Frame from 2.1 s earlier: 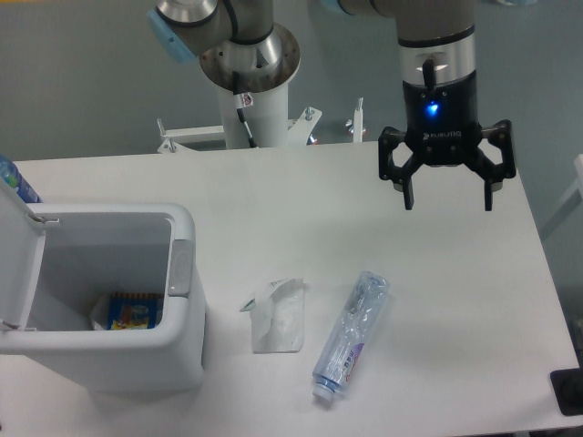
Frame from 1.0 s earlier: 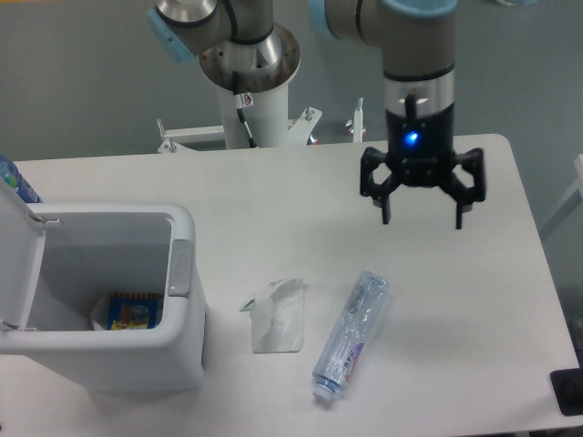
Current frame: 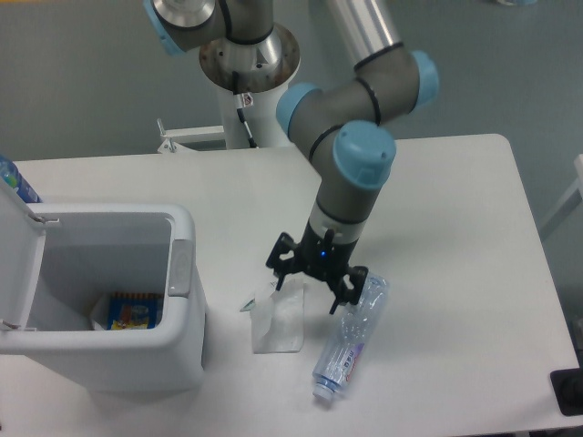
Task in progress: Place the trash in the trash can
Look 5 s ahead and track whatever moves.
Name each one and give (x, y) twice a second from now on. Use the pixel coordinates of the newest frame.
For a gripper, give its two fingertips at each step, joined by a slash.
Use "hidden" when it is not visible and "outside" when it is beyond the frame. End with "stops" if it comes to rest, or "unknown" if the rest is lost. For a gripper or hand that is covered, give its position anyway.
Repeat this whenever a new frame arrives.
white plastic wrapper: (277, 317) (277, 317) (277, 317) (279, 319) (287, 321) (292, 319) (296, 312) (251, 300) (145, 282) (123, 283) (112, 286)
gripper: (332, 307)/(284, 285) (305, 329)/(259, 307) (292, 336)/(250, 317) (278, 327)/(263, 320) (270, 322)/(270, 322) (278, 313)/(278, 313) (315, 316)/(315, 316) (241, 267)/(241, 267) (113, 261)/(113, 261) (87, 265)/(87, 265) (101, 273)/(74, 261)

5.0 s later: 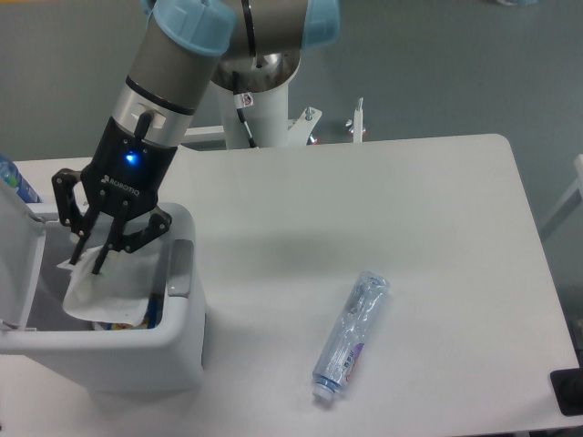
white plastic wrapper: (112, 286) (133, 312) (133, 306) stops
gripper: (101, 273)/(74, 261) (147, 266)/(72, 238) (252, 270)/(173, 252) (386, 321)/(313, 318) (415, 362)/(350, 353) (414, 358)/(358, 341) (380, 349)/(332, 327) (368, 353)/(321, 330) (370, 362)/(324, 339) (372, 359)/(327, 337) (369, 357)/(328, 337)

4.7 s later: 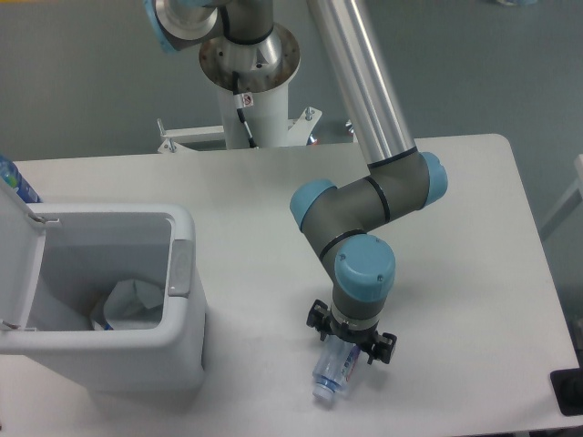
clear plastic bottle: (352, 335) (351, 335) (350, 335) (349, 336) (350, 335) (351, 335) (352, 346) (324, 338) (227, 299) (121, 274) (83, 276)
gripper: (370, 357)/(327, 336) (366, 356)/(330, 338) (364, 355)/(330, 338) (362, 355)/(330, 339) (361, 354)/(331, 340) (363, 354)/(333, 339) (368, 374)/(330, 362) (353, 375)/(304, 364) (250, 331)/(196, 314) (138, 295)/(86, 273) (92, 313)/(45, 289)

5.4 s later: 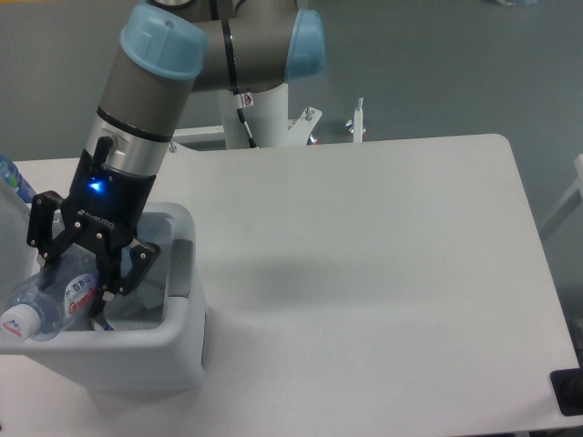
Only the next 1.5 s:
clear plastic bottle: (75, 283) (141, 305) (151, 311) (151, 311)
gripper: (95, 312)/(49, 288) (111, 311)/(45, 276) (161, 305)/(90, 274) (339, 286)/(261, 273)

